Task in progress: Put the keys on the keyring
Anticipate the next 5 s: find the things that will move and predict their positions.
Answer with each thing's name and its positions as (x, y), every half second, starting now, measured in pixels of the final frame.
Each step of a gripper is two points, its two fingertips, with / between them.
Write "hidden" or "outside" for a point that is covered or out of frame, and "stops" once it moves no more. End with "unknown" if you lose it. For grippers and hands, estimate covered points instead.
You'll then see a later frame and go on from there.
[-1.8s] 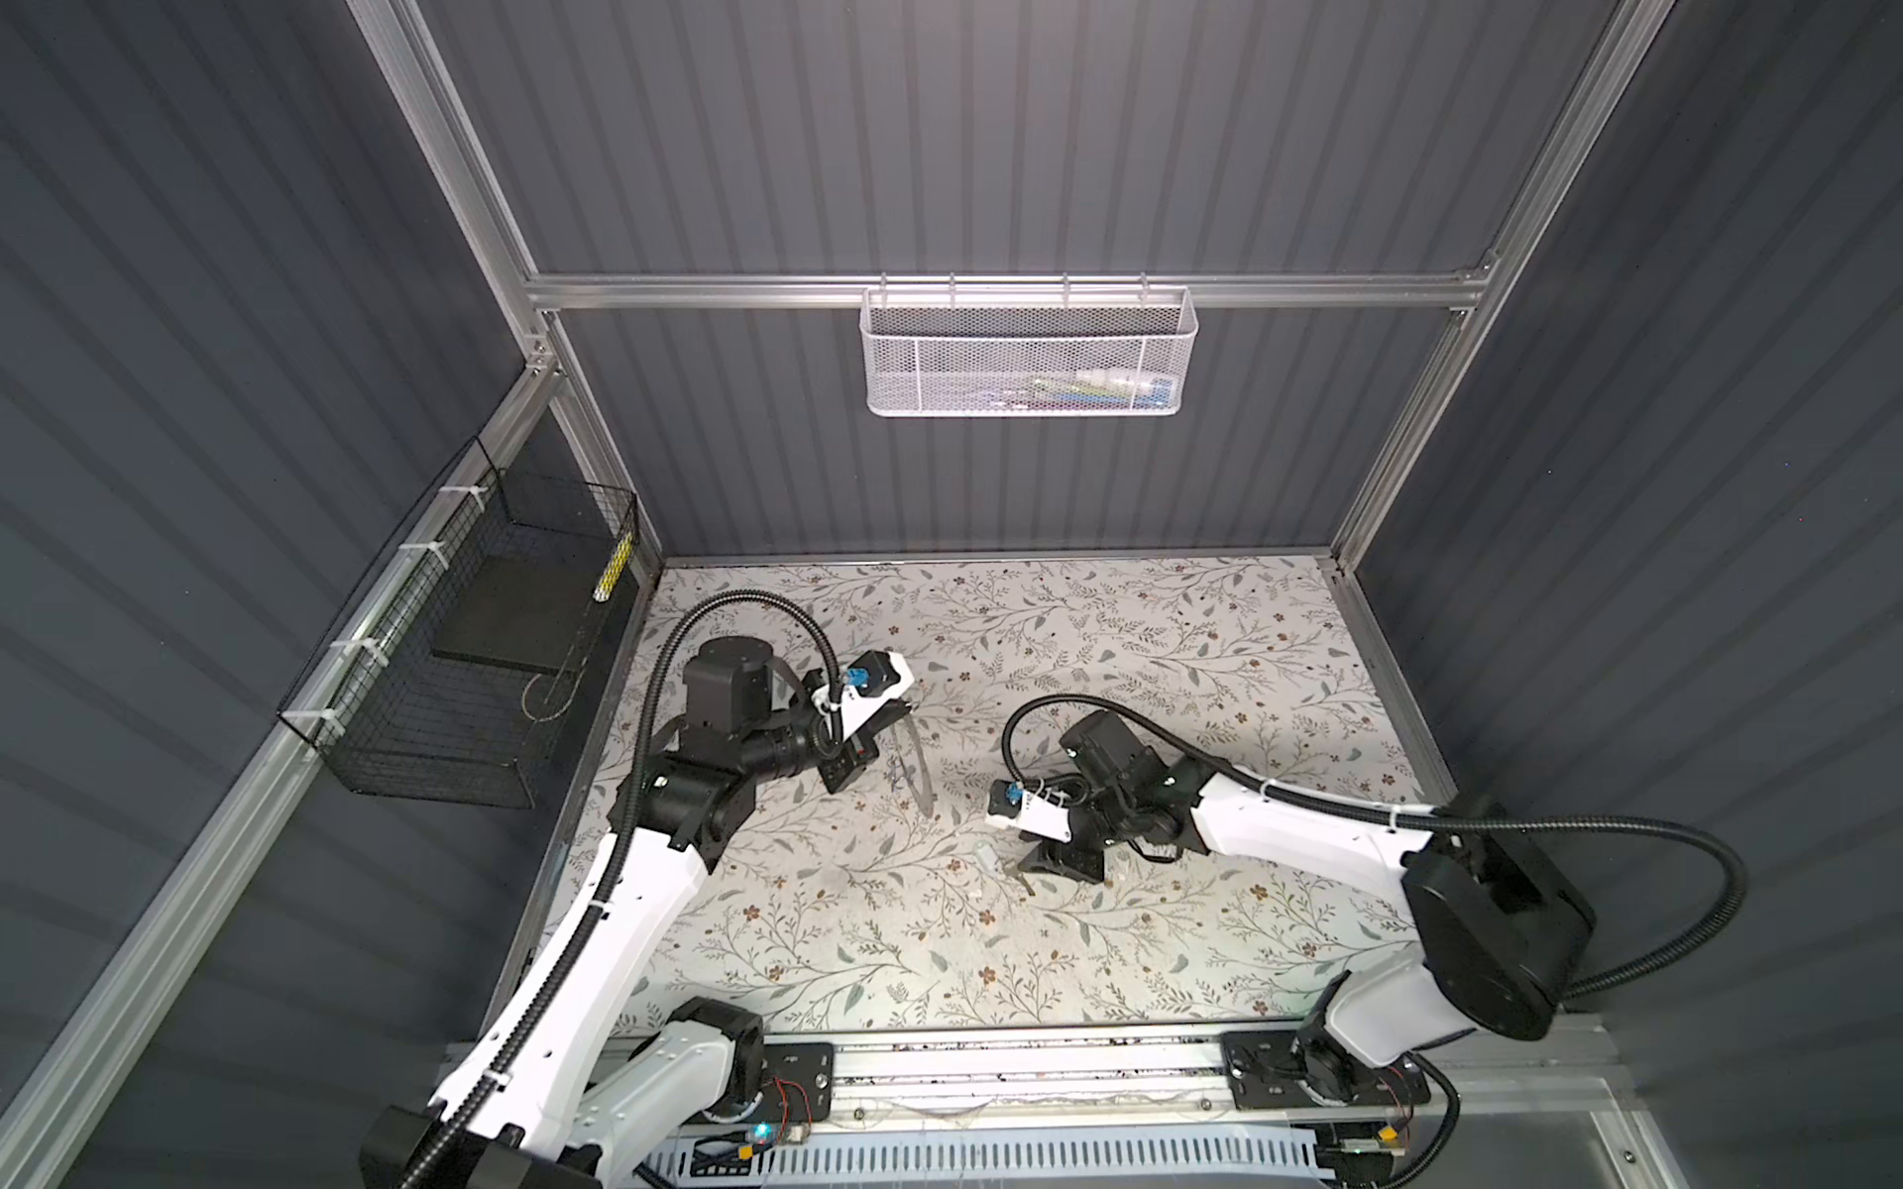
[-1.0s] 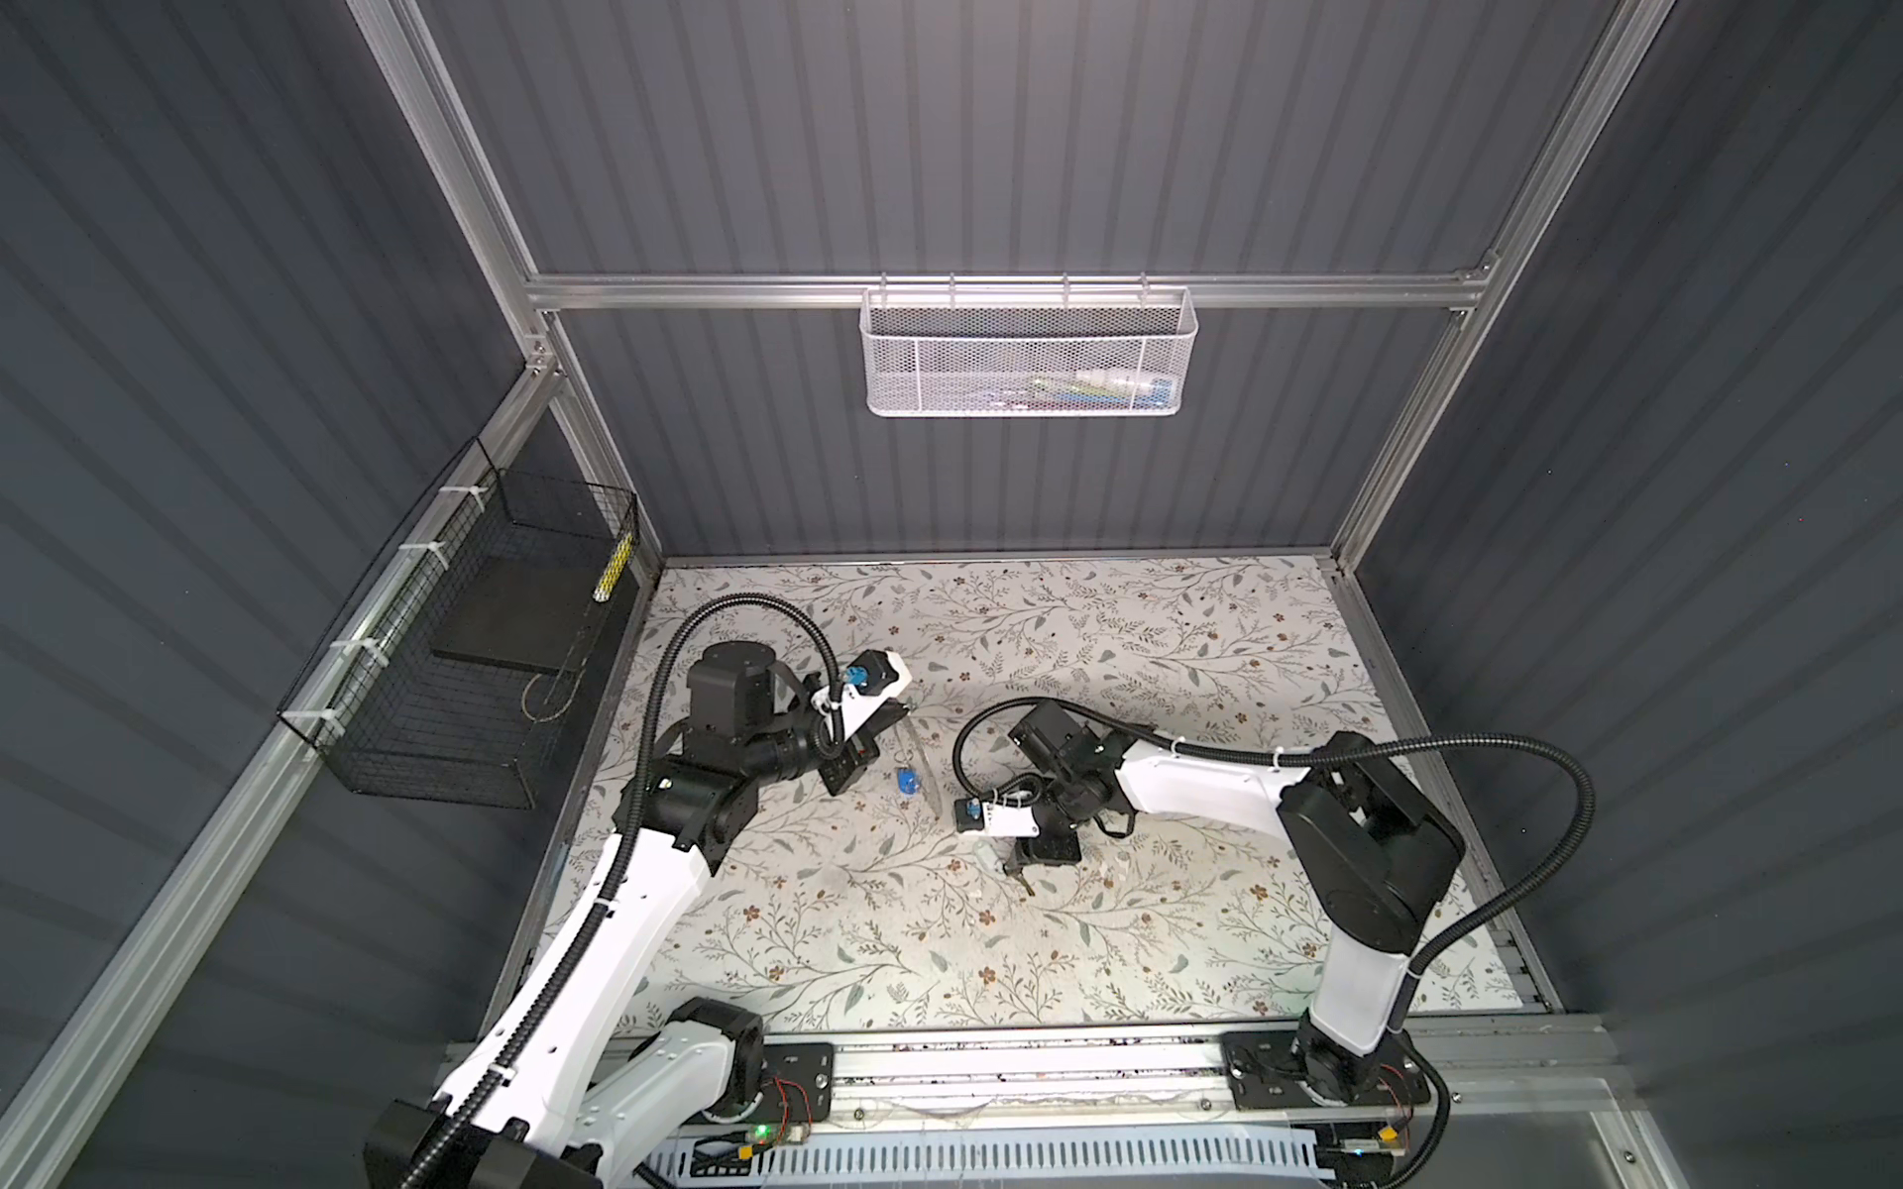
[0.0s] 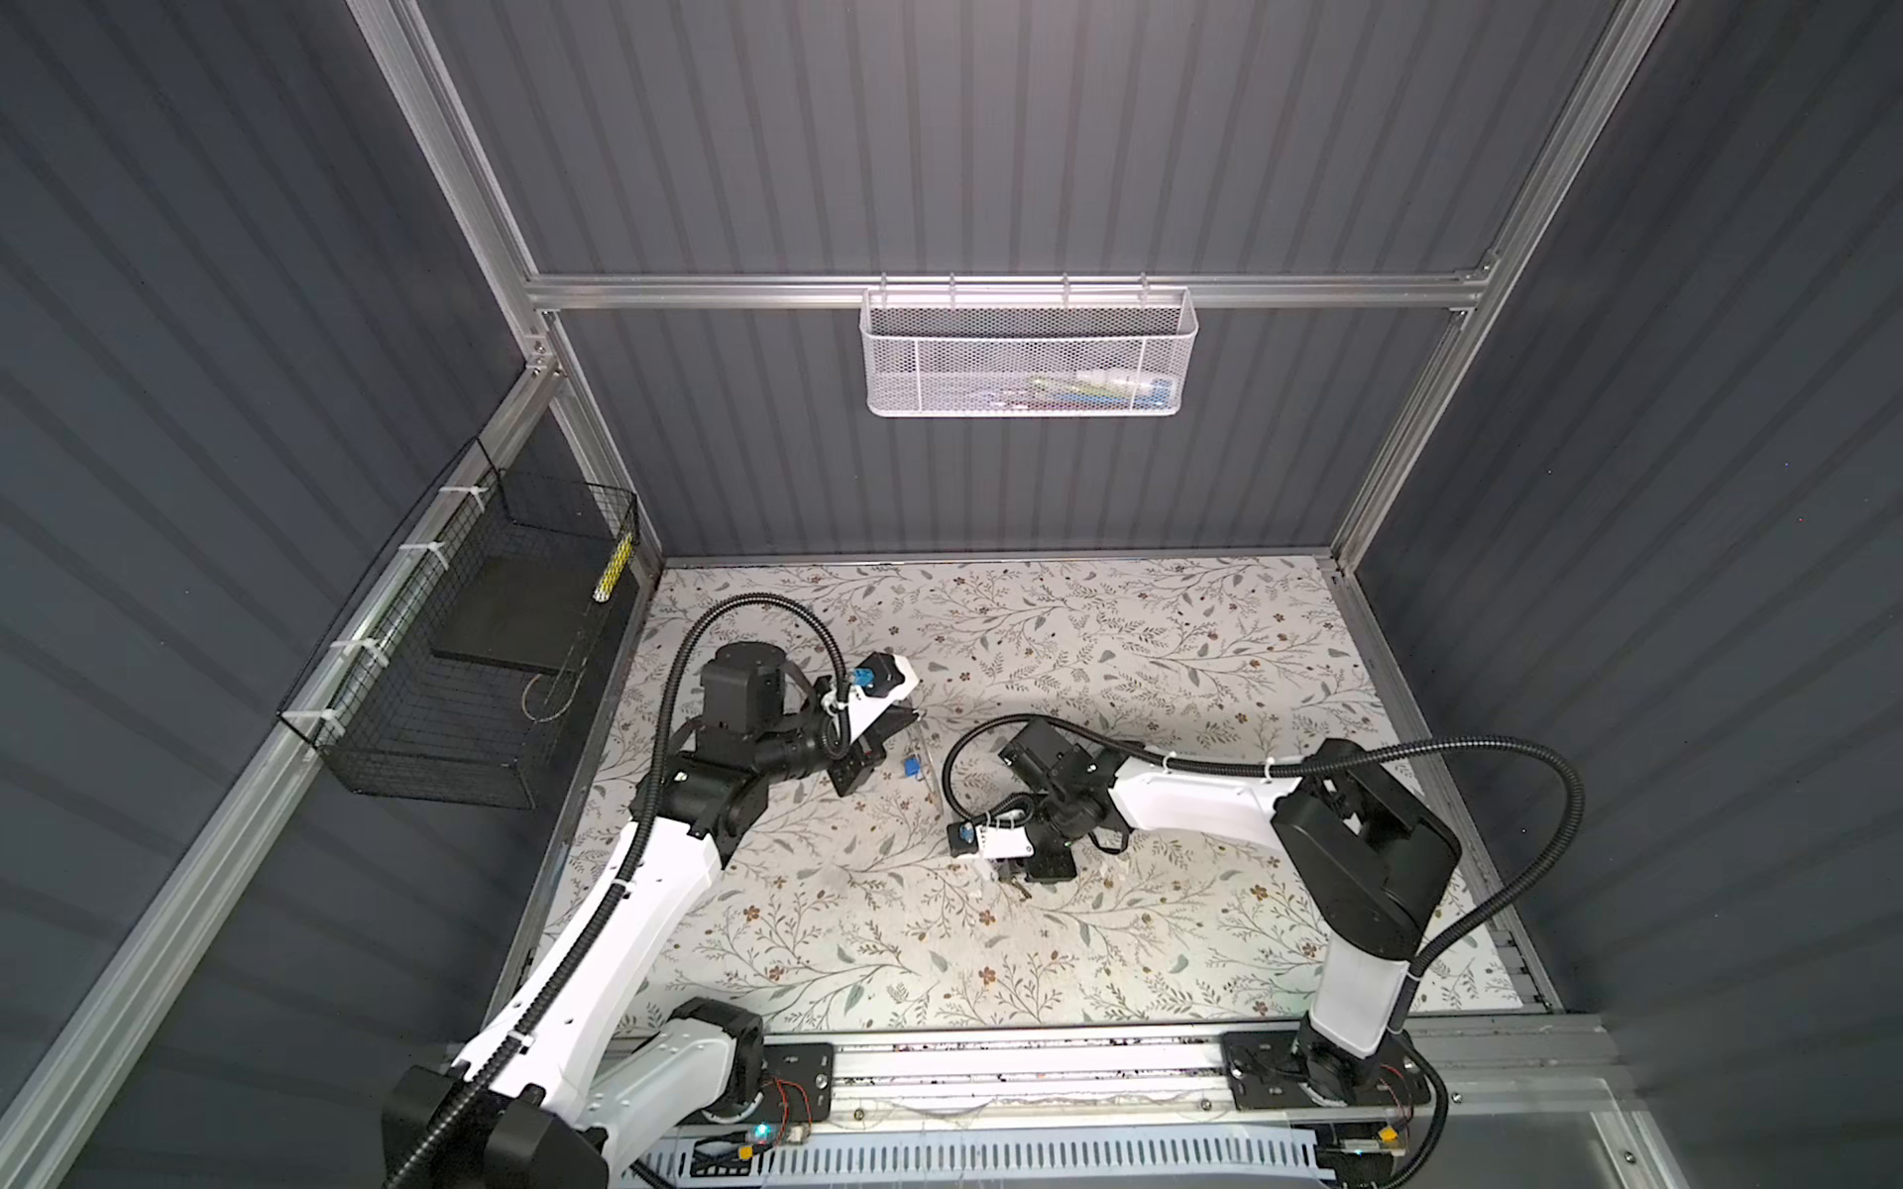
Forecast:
large metal keyring plate: (925, 767) (925, 767) (925, 767) (925, 767) (941, 779) (957, 797) (1017, 814) (1035, 823) (1029, 820) (1029, 823) (1047, 823)
blue-headed key: (910, 767) (922, 776) (922, 776) (917, 771) (933, 782) (955, 791) (1041, 832) (1041, 826) (1017, 814) (1038, 835) (1067, 829)
small pale-headed key: (996, 862) (996, 862) (999, 869) (1004, 876) hidden hidden (1053, 758) (1053, 767) hidden hidden (1056, 776)
robot's left gripper: (912, 715)/(913, 715) (913, 715)/(913, 716) (913, 716)/(913, 717) (913, 716)/(913, 717) (929, 722)/(929, 722) (960, 740)/(960, 740) (1011, 764)/(1011, 764) (1033, 777)/(1033, 778) (1041, 780)/(1041, 780) stops
robot's right gripper: (1004, 875)/(1001, 863) (1001, 877)/(997, 857) (998, 885)/(994, 871) (1000, 883)/(1000, 880) (1019, 865)/(1019, 865) (1063, 805)/(1063, 805) (1073, 776)/(1073, 776) stops

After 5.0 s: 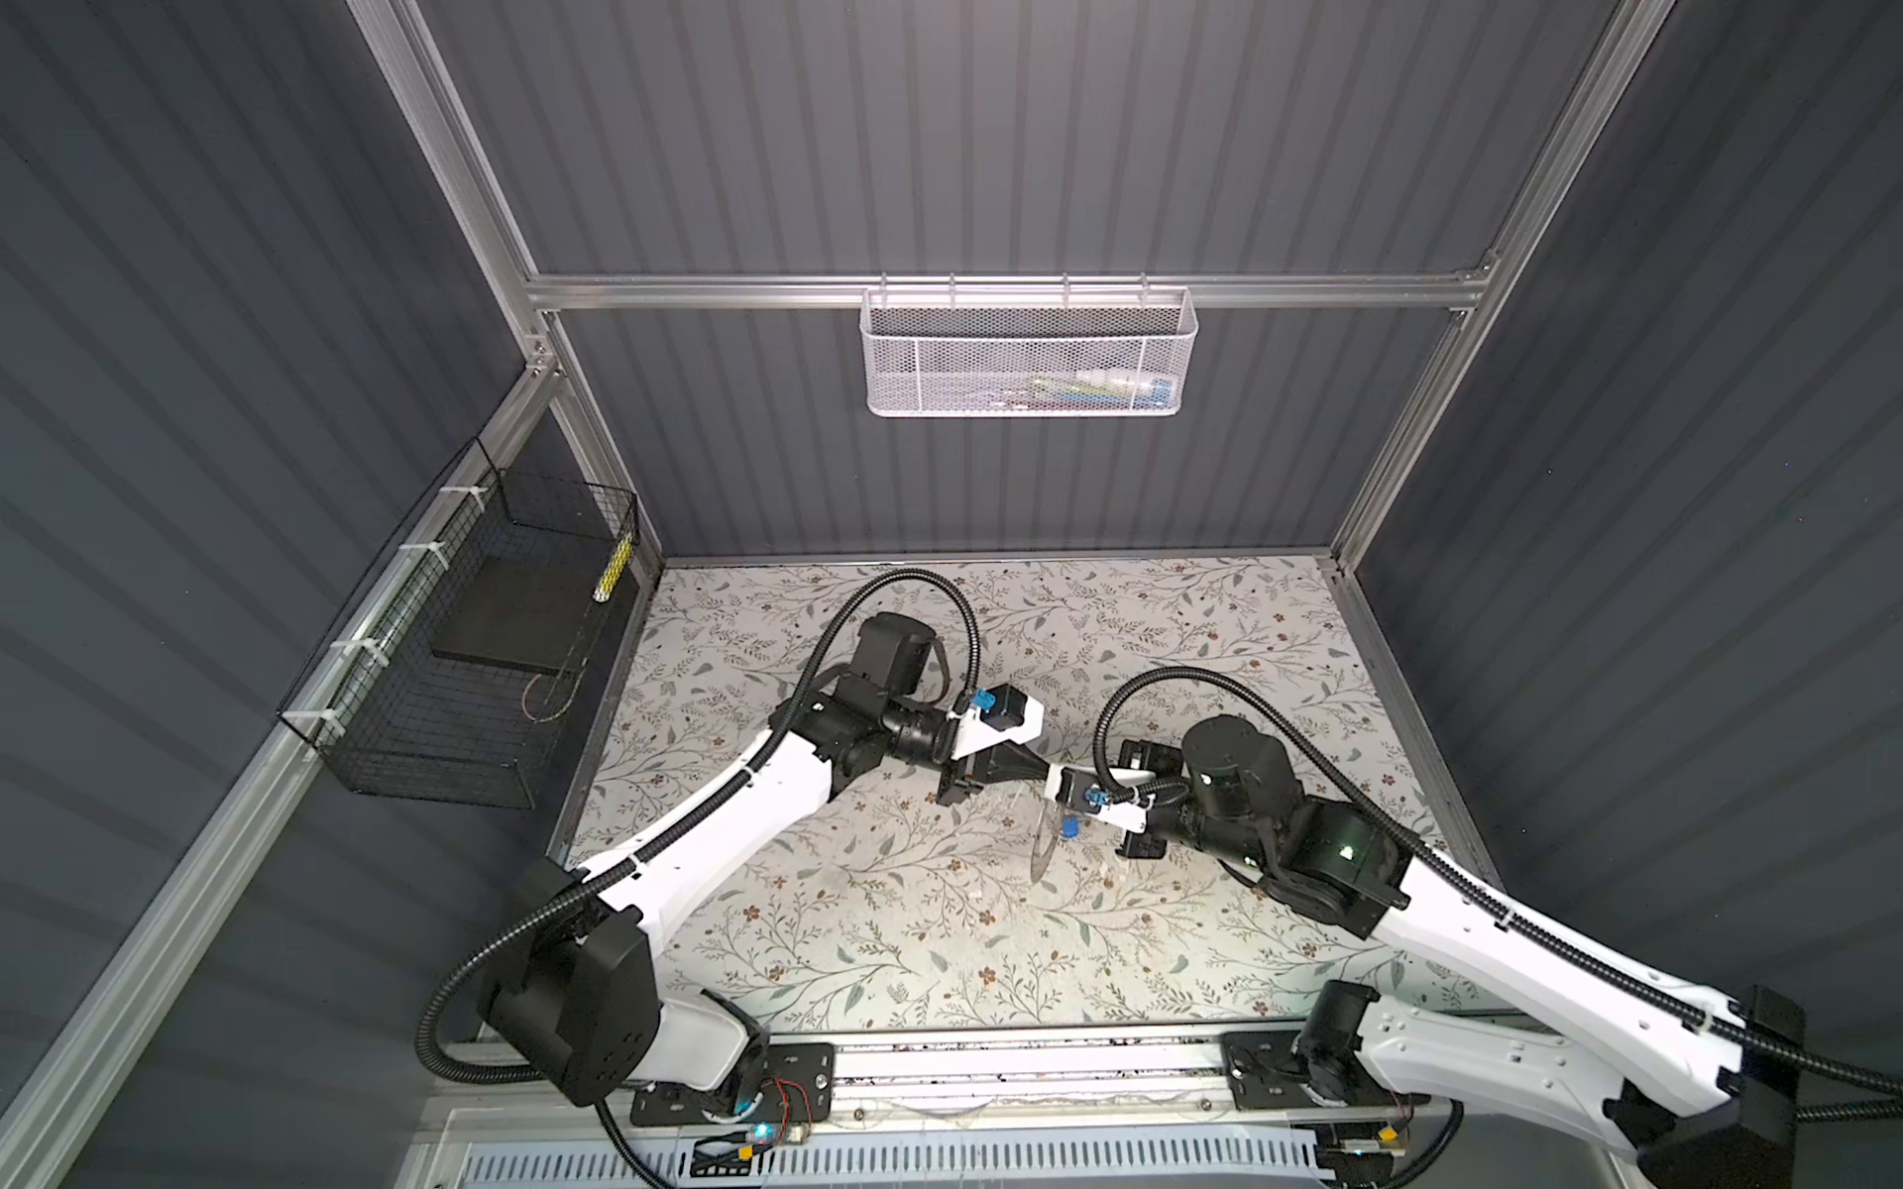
blue-headed key: (1067, 829) (1053, 829) (1039, 829) hidden (1065, 797) (1039, 795) (1051, 798) (1056, 799) (1049, 797) (1072, 800) (1099, 808)
robot's left gripper: (1049, 771)/(1049, 771) (1049, 770)/(1049, 771) (1049, 771)/(1049, 771) (1051, 763)/(1051, 764) (1053, 739)/(1053, 739) (1056, 737)/(1055, 737) (1055, 738)/(1055, 738) (1053, 739)/(1053, 740) (1052, 740)/(1052, 741) (1046, 727)/(1044, 752) (1065, 728)/(1063, 753)
robot's right gripper: (1069, 776)/(1069, 776) (1070, 770)/(1070, 770) (1070, 773)/(1070, 773) (1069, 774)/(1069, 774) (1069, 781)/(1077, 758) (1087, 758)/(1097, 740) (1066, 750)/(1072, 738) (1064, 745)/(1070, 735) (1059, 743)/(1061, 740) (1076, 740)/(1076, 740) (1090, 770)/(1090, 769)

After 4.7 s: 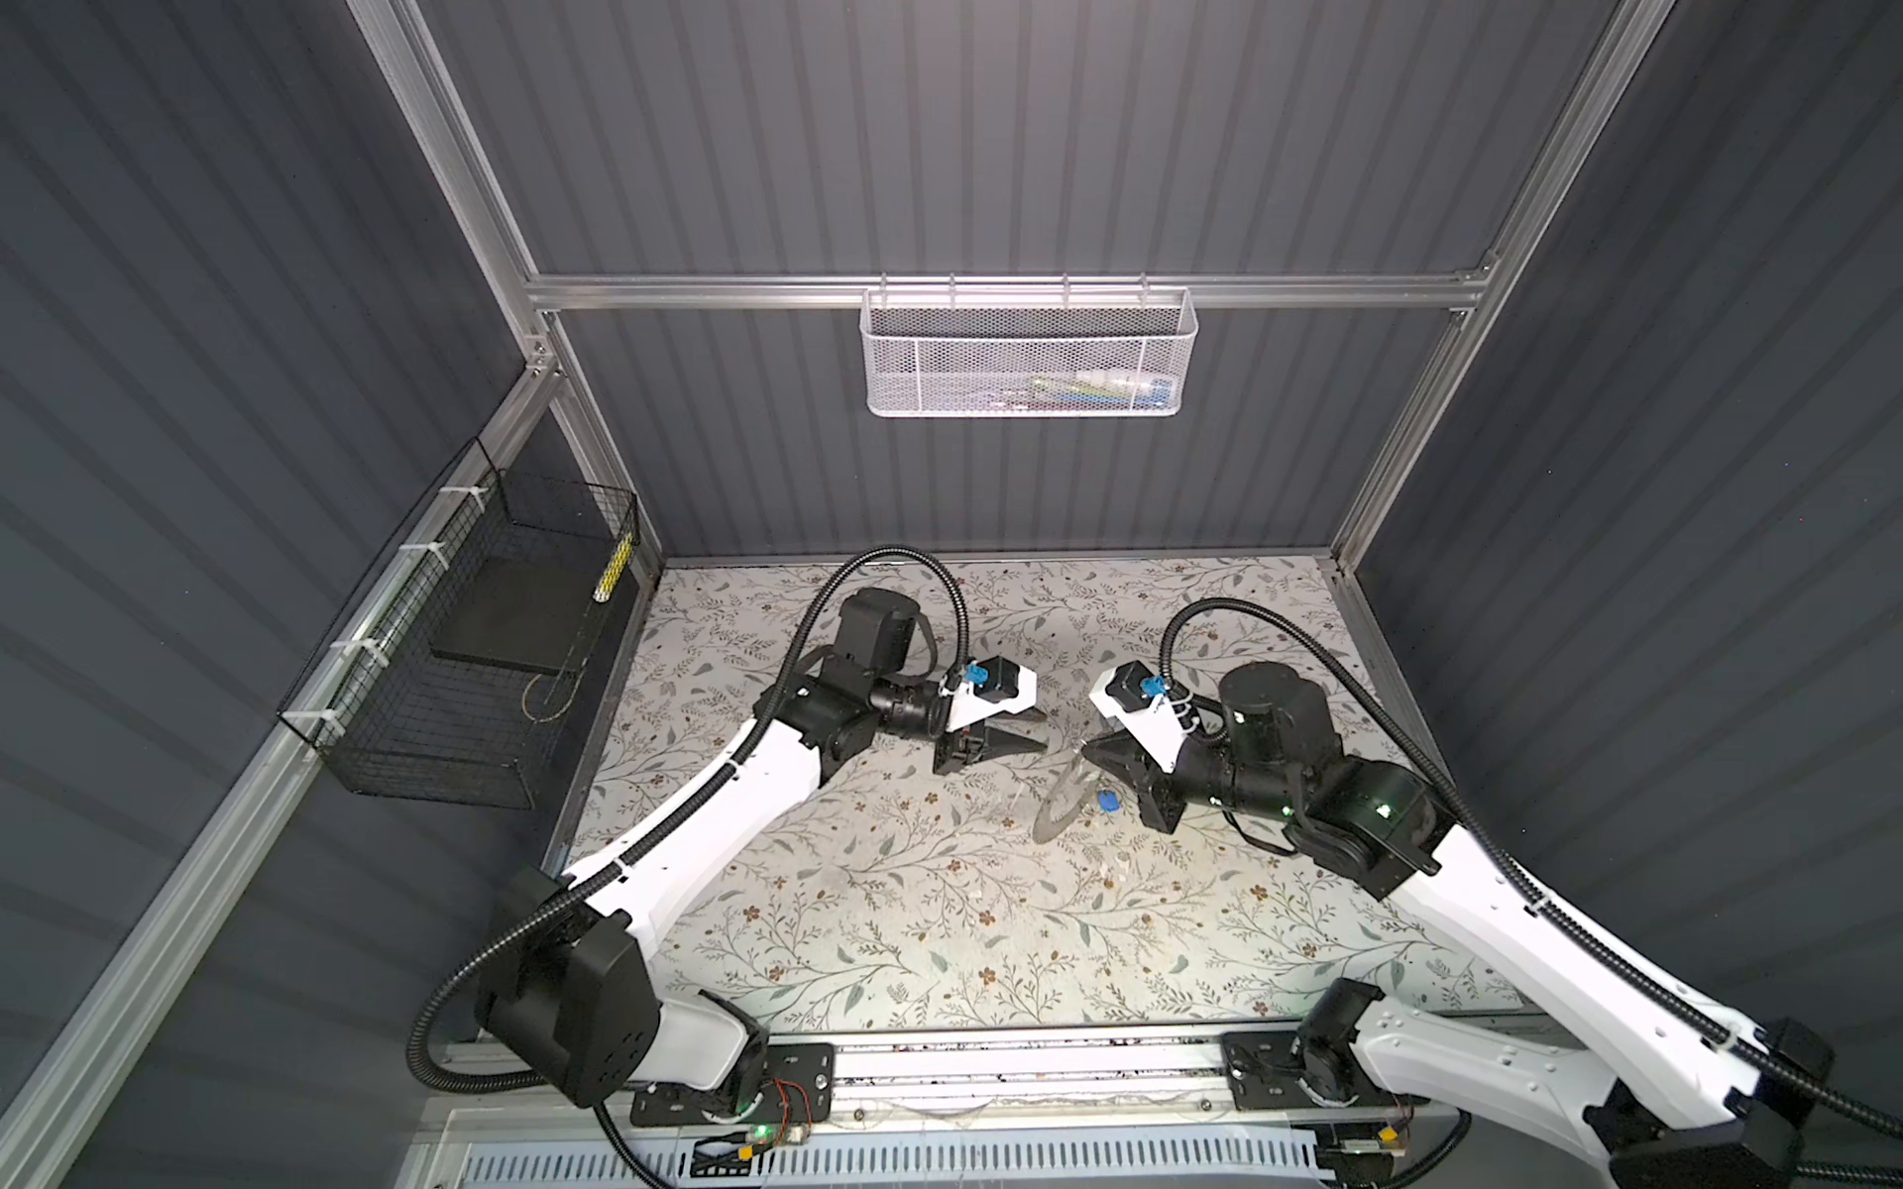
blue-headed key: (1106, 800) (1094, 814) (1083, 828) (1091, 819) (1085, 789) (1083, 784) (1073, 788) (1077, 786) (1087, 785) (1081, 785) (1065, 785)
small pale-headed key: (1082, 764) (1085, 772) (1088, 780) (1093, 775) (1099, 747) (1100, 737) (1102, 737) (1101, 735) (1100, 733) stops
robot's left gripper: (1046, 721)/(1045, 747) (1075, 742)/(1073, 765) (1086, 757)/(1084, 770) (1089, 761)/(1089, 761) (1087, 732)/(1087, 732) (1091, 726)/(1091, 726) stops
robot's right gripper: (1086, 750)/(1086, 750) (1090, 775)/(1090, 775) (1092, 775)/(1092, 775) (1095, 771)/(1109, 748) (1116, 780)/(1135, 750) (1097, 759)/(1115, 728) (1109, 751)/(1119, 733) (1109, 745)/(1114, 734) stops

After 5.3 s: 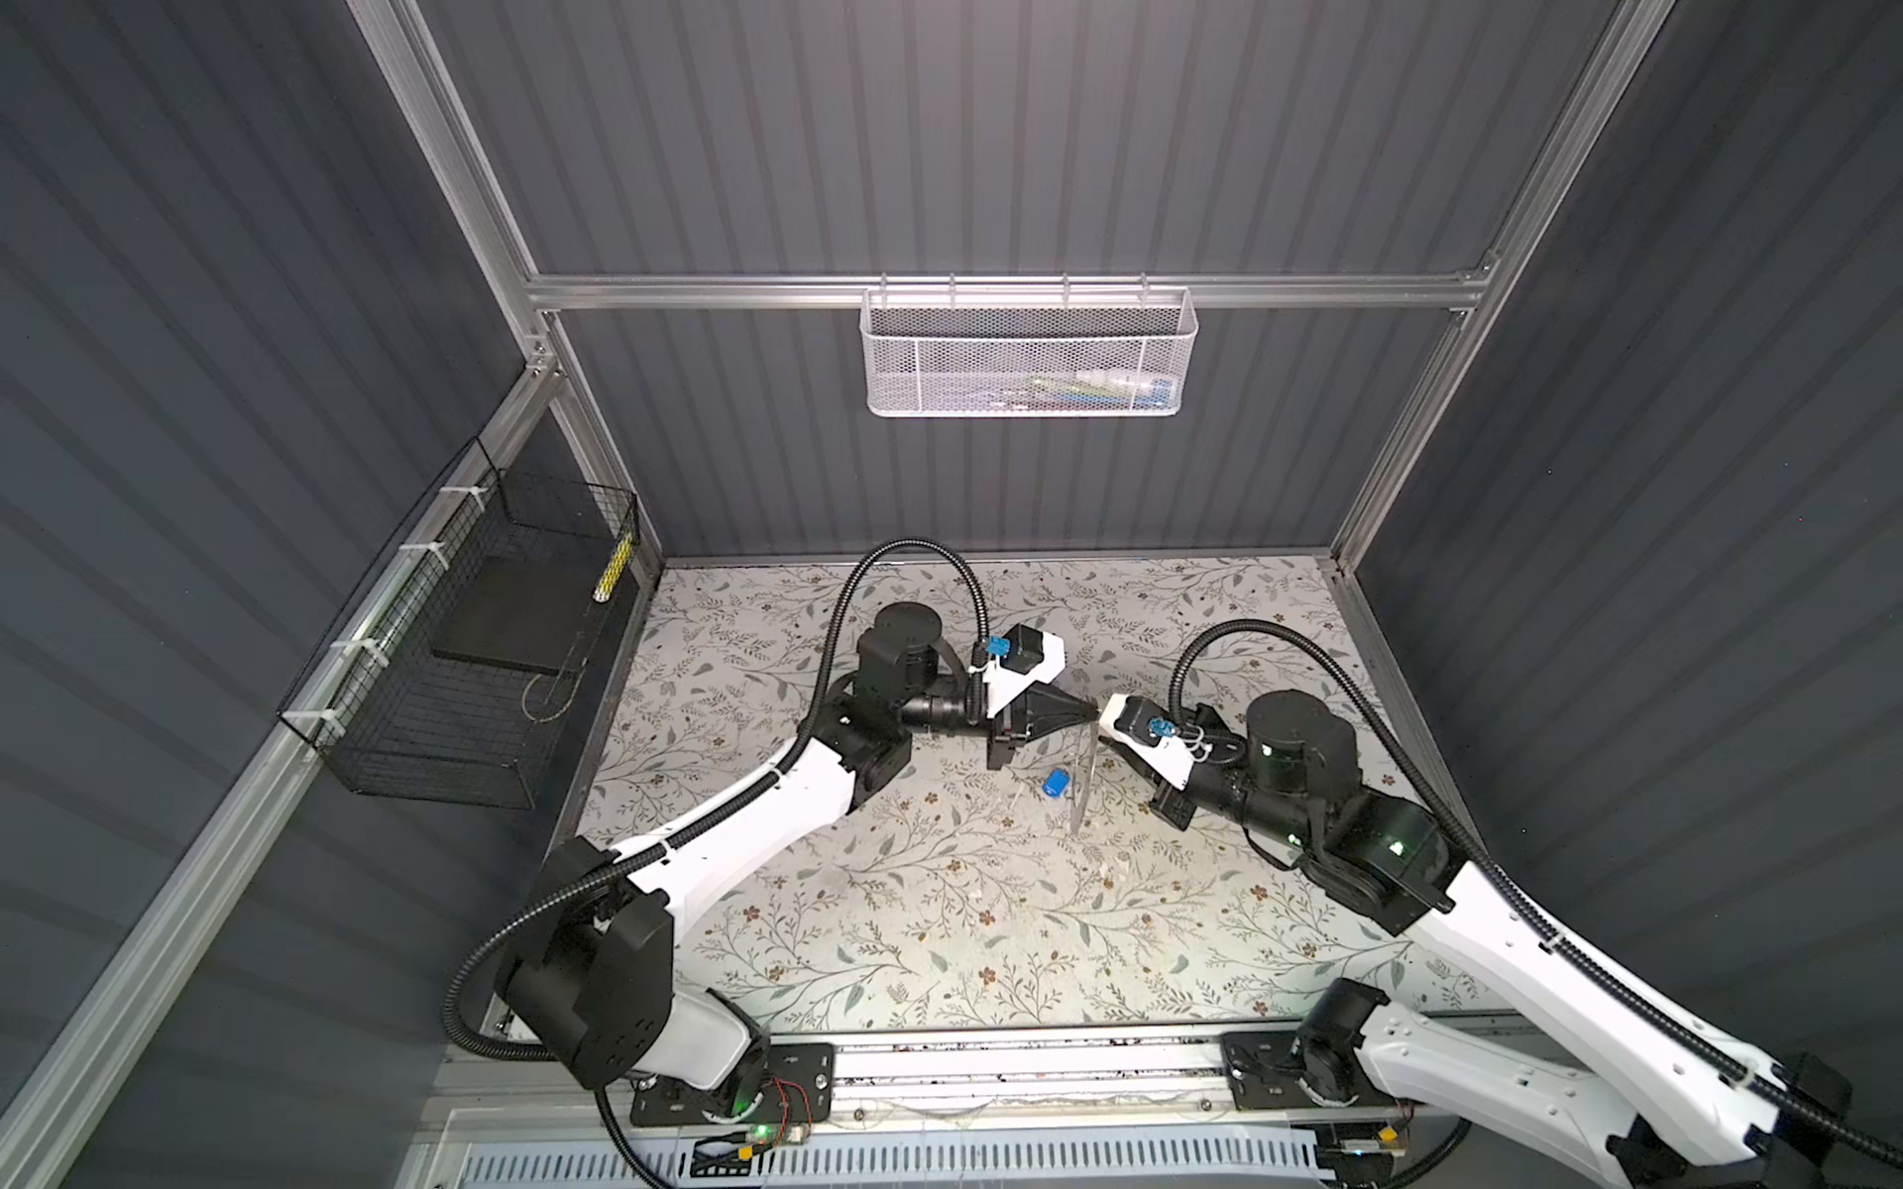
large metal keyring plate: (1082, 773) (1079, 776) (1091, 794) (1087, 794) (1080, 794) (1082, 798) (1103, 819) (1100, 822) (1100, 814) (1100, 806) (1108, 793)
blue-headed key: (1056, 785) (1103, 782) (1100, 791) (1096, 795) (1085, 802) (1095, 802) (1115, 822) (1091, 815) (1106, 816) (1121, 817) (1105, 795)
small pale-headed key: (1100, 716) (1106, 731) (1100, 743) (1096, 743) (1092, 745) (1097, 754) (1117, 778) (1113, 783) (1119, 775) (1125, 767) (1127, 751)
robot's left gripper: (1095, 712)/(1095, 713) (1095, 725)/(1095, 725) (1092, 732)/(1092, 733) (1091, 736)/(1091, 736) (1090, 735)/(1090, 735) (1089, 719)/(1089, 737) (1102, 726)/(1098, 752) (1115, 742)/(1110, 768) (1112, 762)/(1111, 770) (1121, 757)/(1121, 757) (1119, 733)/(1119, 734)
robot's right gripper: (1102, 738)/(1107, 727) (1131, 737)/(1140, 721) (1104, 744)/(1111, 731) (1101, 740)/(1105, 733) (1099, 738)/(1100, 734) (1104, 739)/(1104, 739) (1121, 764)/(1121, 764) (1119, 774)/(1119, 773) (1120, 770)/(1120, 770) (1137, 769)/(1152, 740) (1138, 773)/(1160, 739)

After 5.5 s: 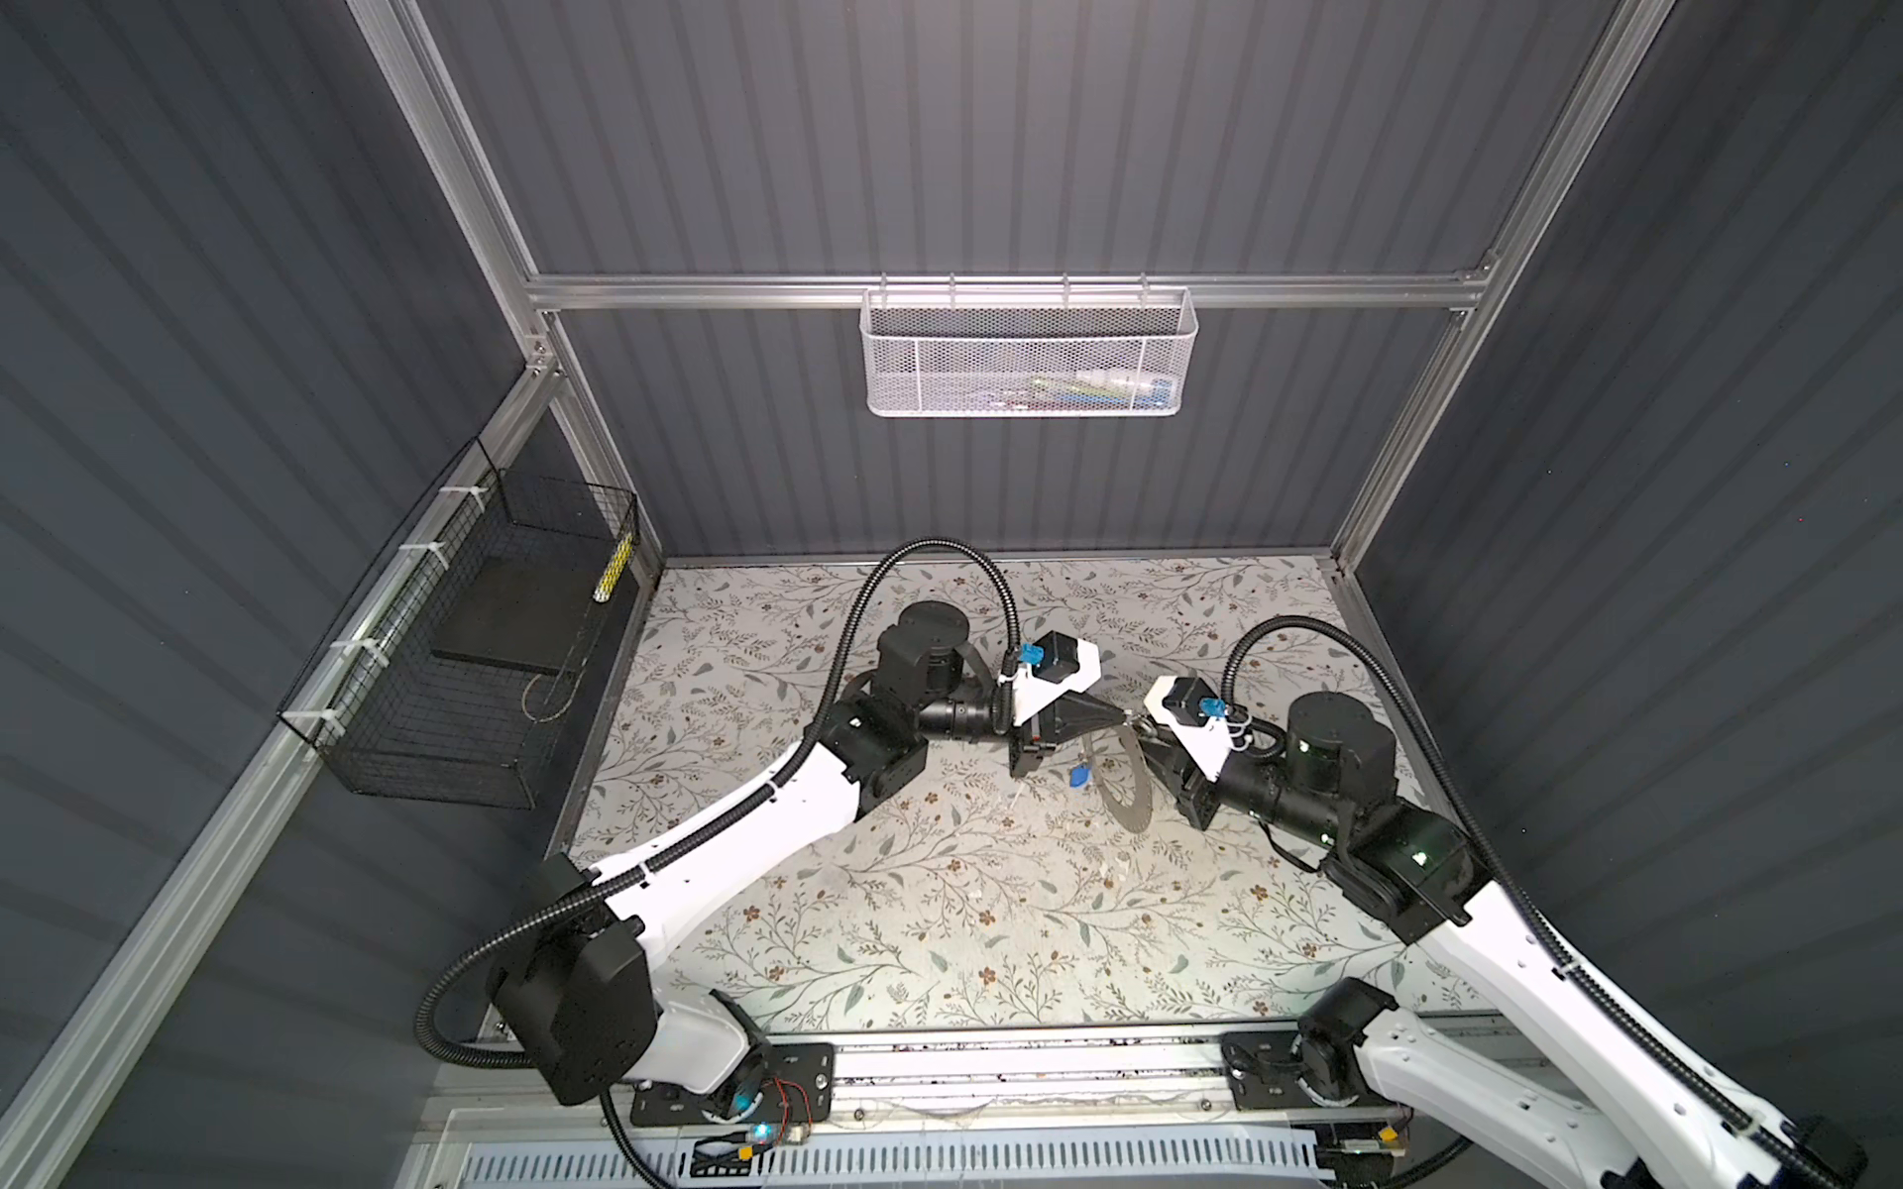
large metal keyring plate: (1121, 776) (1118, 747) (1093, 736) (1094, 727) (1102, 729) (1106, 744) (1109, 758) (1109, 764) (1100, 761) (1099, 775) (1104, 793)
blue-headed key: (1079, 776) (1098, 763) (1080, 747) (1081, 745) (1090, 748) (1112, 753) (1133, 759) (1142, 782) (1109, 766) (1111, 787) (1102, 797)
small pale-headed key: (1136, 725) (1131, 691) (1121, 684) (1121, 686) (1123, 694) (1122, 704) (1121, 714) (1121, 716) (1119, 722) (1122, 737) (1123, 754)
robot's left gripper: (1122, 716)/(1122, 716) (1122, 680)/(1122, 680) (1120, 670)/(1121, 670) (1117, 665)/(1117, 666) (1114, 681)/(1114, 681) (1116, 693)/(1116, 693) (1116, 698)/(1116, 698) (1116, 700)/(1116, 700) (1116, 701)/(1116, 701) (1102, 686)/(1104, 709) (1113, 710)/(1112, 738)
robot's right gripper: (1123, 738)/(1134, 721) (1127, 705)/(1128, 703) (1119, 706)/(1120, 704) (1128, 725)/(1148, 695) (1147, 707)/(1159, 689) (1125, 700)/(1132, 687) (1125, 699)/(1128, 694) (1125, 701)/(1130, 692) (1126, 702)/(1126, 701) (1130, 723)/(1130, 723) (1128, 743)/(1128, 743)

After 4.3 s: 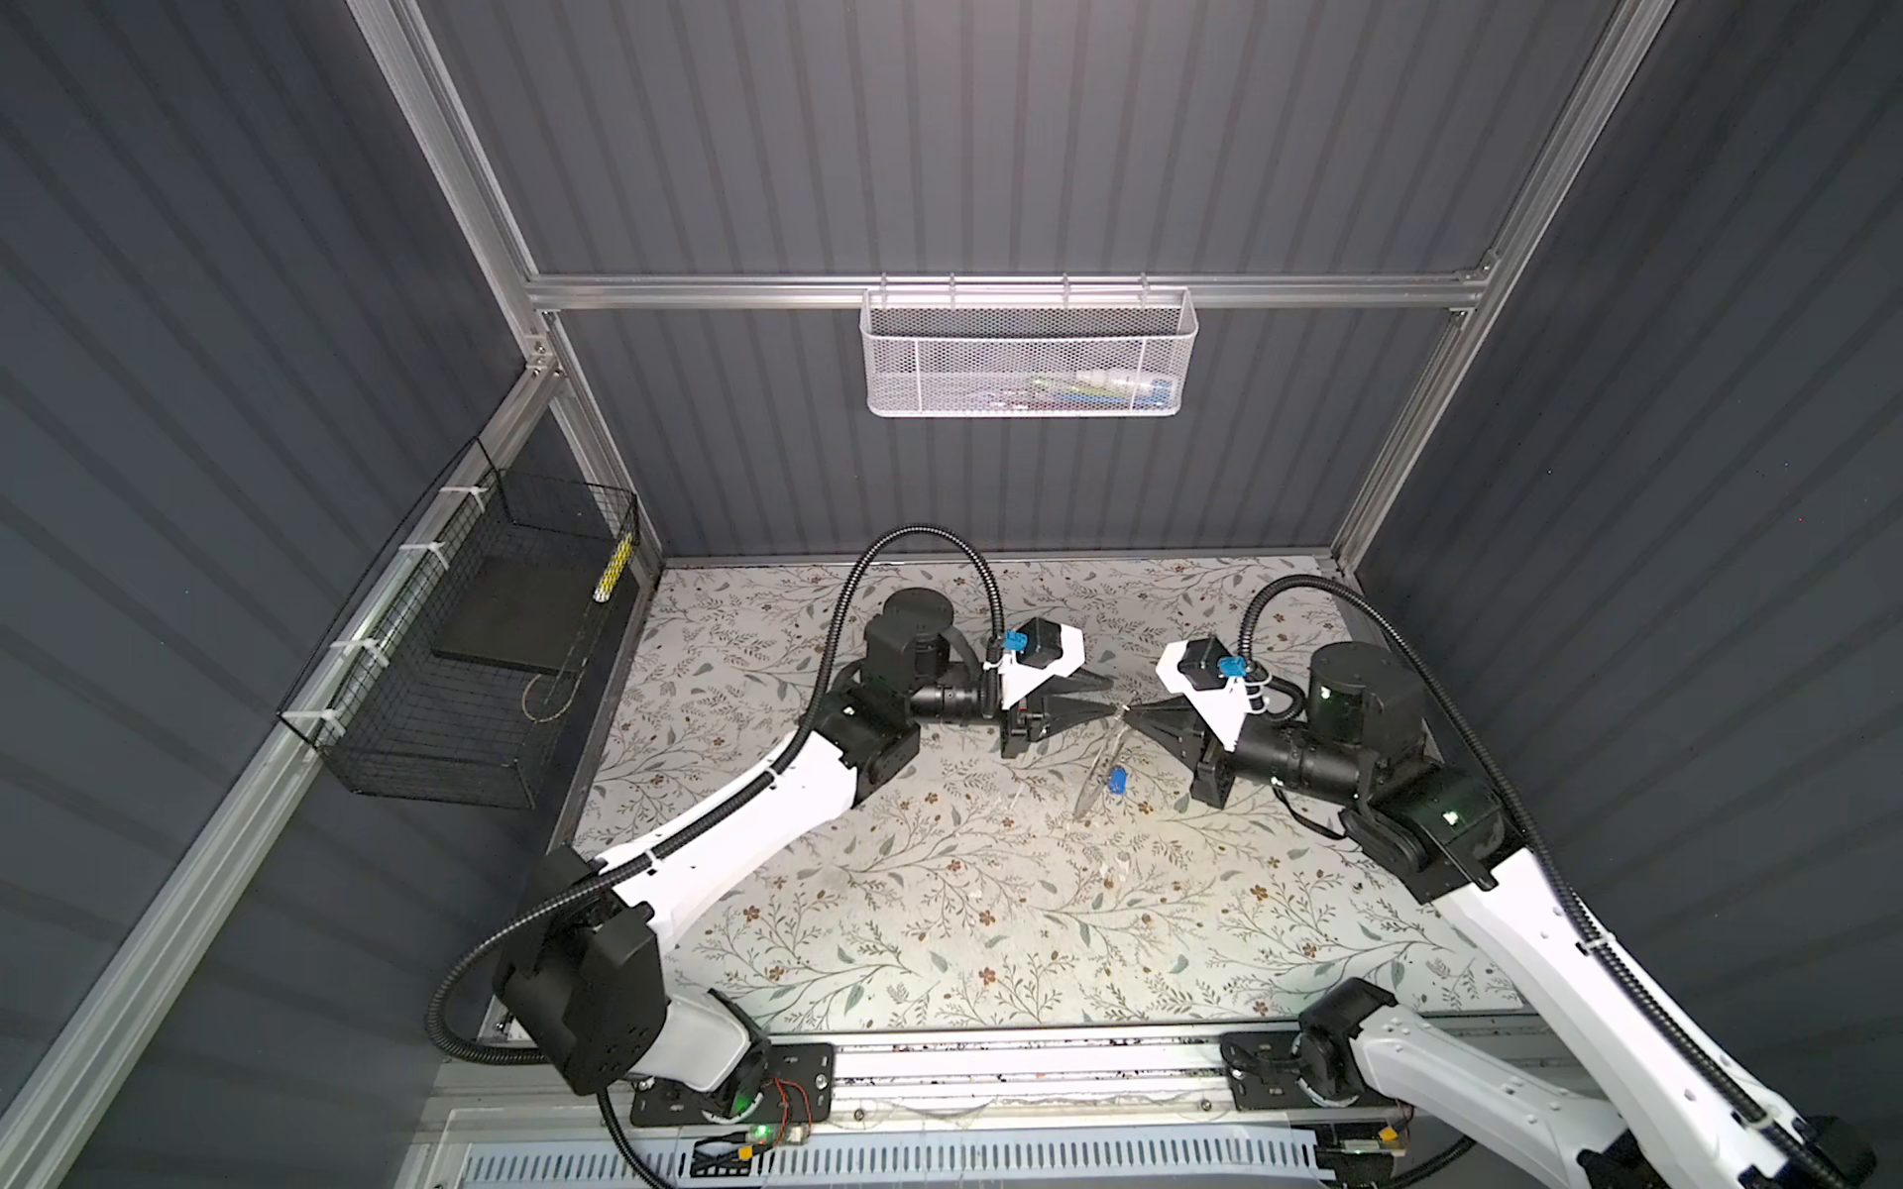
small pale-headed key: (1121, 728) (1122, 746) (1124, 764) (1121, 767) (1121, 767) (1127, 767) (1129, 747) (1131, 730) stops
robot's left gripper: (1112, 687)/(1114, 709) (1105, 705)/(1105, 731) (1121, 712)/(1120, 737) (1120, 725)/(1118, 747) (1118, 743)/(1116, 754) (1122, 747)/(1122, 747) (1120, 723)/(1120, 723) stops
robot's right gripper: (1127, 714)/(1127, 713) (1131, 737)/(1131, 737) (1127, 748)/(1127, 748) (1127, 750)/(1127, 749) (1122, 750)/(1122, 750) (1126, 753)/(1133, 736) (1142, 768)/(1157, 739) (1126, 742)/(1143, 714) (1148, 737)/(1156, 722) stops

